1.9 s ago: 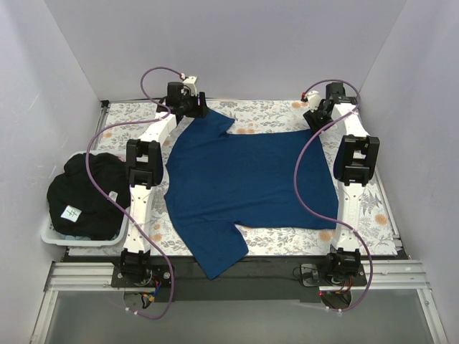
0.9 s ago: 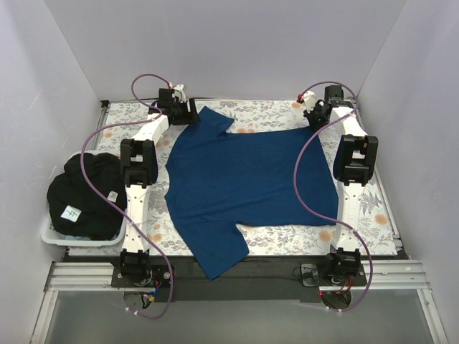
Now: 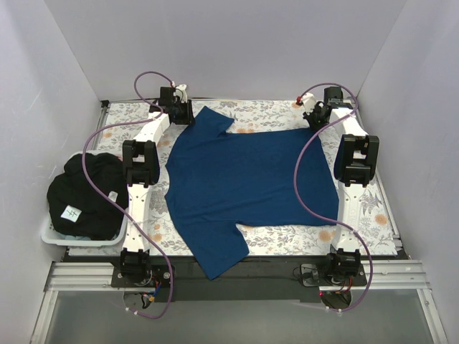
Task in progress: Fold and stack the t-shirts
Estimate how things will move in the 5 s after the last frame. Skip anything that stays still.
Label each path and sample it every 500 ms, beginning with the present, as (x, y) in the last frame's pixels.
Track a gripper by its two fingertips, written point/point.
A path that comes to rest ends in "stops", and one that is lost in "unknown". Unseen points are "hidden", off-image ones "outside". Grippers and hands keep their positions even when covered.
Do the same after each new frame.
blue t-shirt: (244, 184) (245, 184) (246, 183) (247, 184) (248, 188) (248, 193) stops
robot's left gripper: (190, 122)/(195, 122) (195, 121)/(196, 121) (197, 116)/(198, 116) (191, 117)/(192, 117) (187, 127)/(188, 127) (184, 147)/(185, 148) (183, 166)/(184, 167) (184, 168)/(185, 169) (185, 175)/(189, 178) (183, 151)/(190, 154) (180, 158)/(187, 160)
robot's right gripper: (312, 130)/(312, 130) (313, 132)/(313, 132) (319, 125)/(319, 125) (320, 127)/(320, 127) (323, 132)/(323, 132) (322, 146)/(322, 146) (325, 154)/(325, 154) (326, 152)/(326, 152) (329, 155)/(332, 151) (326, 153)/(331, 146) (322, 158)/(326, 151)

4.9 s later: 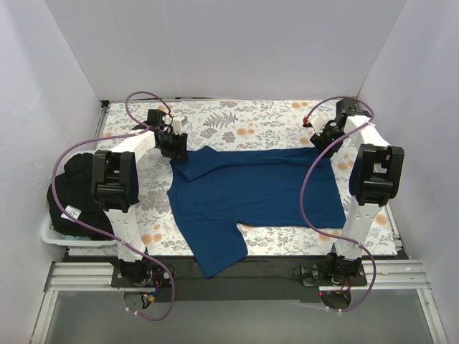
robot's left gripper: (181, 158)/(188, 160) (176, 160)/(185, 161) (173, 157)/(182, 157) (175, 159)/(183, 157) (175, 162)/(184, 160) (173, 164)/(182, 161) (175, 163)/(180, 162) (178, 161)/(179, 161) (180, 179)/(181, 179) (188, 198)/(189, 199) (183, 198)/(188, 203)
robot's right gripper: (322, 157)/(326, 151) (309, 143)/(313, 138) (229, 135)/(234, 132) (205, 144)/(210, 141) (205, 147)/(208, 145) (203, 148)/(203, 148) (202, 147)/(202, 147) (205, 147)/(205, 147) (215, 168)/(215, 168) (223, 183)/(223, 183) (241, 171)/(246, 166)

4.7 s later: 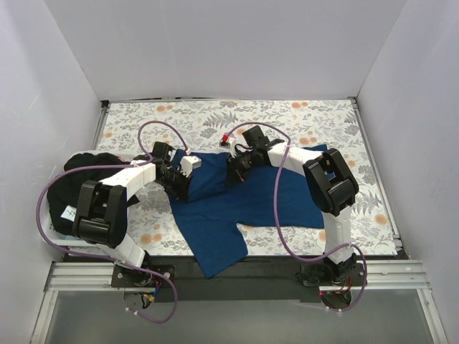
robot's left gripper: (187, 199)/(188, 201) (188, 182)/(195, 189) (221, 163)/(230, 170) (228, 163)/(236, 170) (232, 165)/(240, 173) (234, 168)/(238, 171) (236, 169)/(237, 170) (229, 169)/(236, 174) (176, 143)/(181, 143) (172, 157)/(178, 157) (176, 155)/(181, 156)
robot's right gripper: (225, 185)/(225, 185) (272, 146)/(278, 142) (313, 154)/(320, 150) (324, 160)/(331, 156) (324, 164)/(331, 161) (329, 164)/(329, 164) (332, 158)/(332, 158) (330, 162)/(337, 157) (319, 143)/(324, 140) (310, 150)/(314, 148) (313, 151)/(317, 149)

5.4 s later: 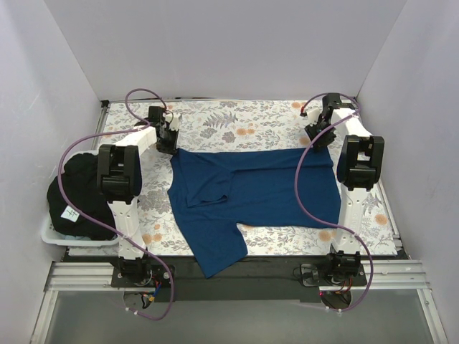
robot's left gripper: (174, 155)/(175, 155) (170, 156)/(175, 157) (177, 151)/(182, 151) (183, 168)/(188, 167) (183, 191)/(189, 191) (184, 203)/(191, 201) (188, 203)/(196, 202) (192, 202)/(193, 201) (199, 205)/(200, 205) stops
robot's right gripper: (316, 152)/(321, 149) (314, 152)/(320, 149) (276, 143)/(280, 138) (227, 186)/(229, 180) (226, 195)/(228, 188) (227, 193)/(227, 193) (228, 192)/(228, 192) (229, 191)/(229, 191) (234, 184)/(234, 184) (230, 190)/(233, 185) (226, 198)/(230, 191)

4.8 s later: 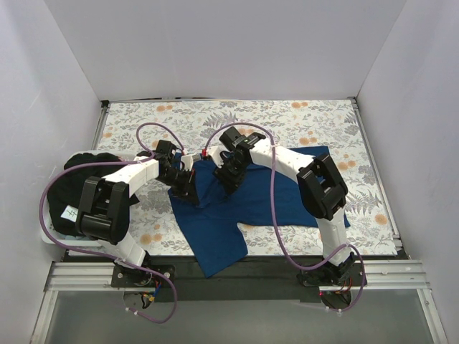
blue t-shirt: (250, 196) (250, 196) (250, 196) (250, 196) (250, 196) (247, 190) (246, 186) stops
robot's left gripper: (199, 203)/(200, 203) (199, 203)/(200, 203) (199, 203)/(200, 203) (198, 207)/(199, 207) (192, 181)/(198, 182) (187, 173)/(193, 173) (185, 153)/(194, 154) (179, 169)/(187, 179) (186, 199)/(191, 208) (186, 219)/(189, 229) (189, 217)/(191, 228)
robot's right gripper: (227, 194)/(230, 189) (229, 195)/(229, 195) (231, 185)/(231, 185) (237, 190)/(237, 190) (264, 167)/(270, 161) (301, 165)/(308, 161) (297, 151)/(310, 141) (318, 192)/(326, 177) (328, 220)/(333, 208) (332, 212)/(332, 212) (331, 210)/(331, 210)

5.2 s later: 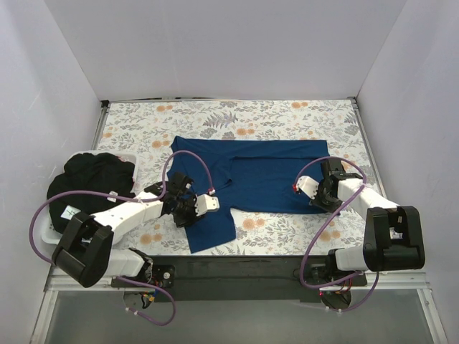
blue t-shirt: (245, 183) (243, 185) (244, 176) (246, 171) stops
robot's left gripper: (190, 219)/(191, 225) (189, 211)/(189, 213) (186, 180)/(187, 182) (189, 168)/(189, 169) (190, 166)/(191, 167) (186, 163)/(186, 164) (185, 164)/(185, 165) (185, 167)/(185, 168) (182, 165)/(186, 169) (209, 173)/(212, 175) (207, 193)/(209, 194)
robot's right gripper: (331, 210)/(331, 210) (334, 202)/(334, 202) (333, 181)/(333, 181) (329, 171)/(329, 171) (327, 171)/(327, 171) (327, 166)/(327, 166) (325, 164)/(325, 164) (325, 165)/(325, 165) (324, 162)/(328, 156) (314, 167)/(316, 165) (317, 183)/(320, 181)

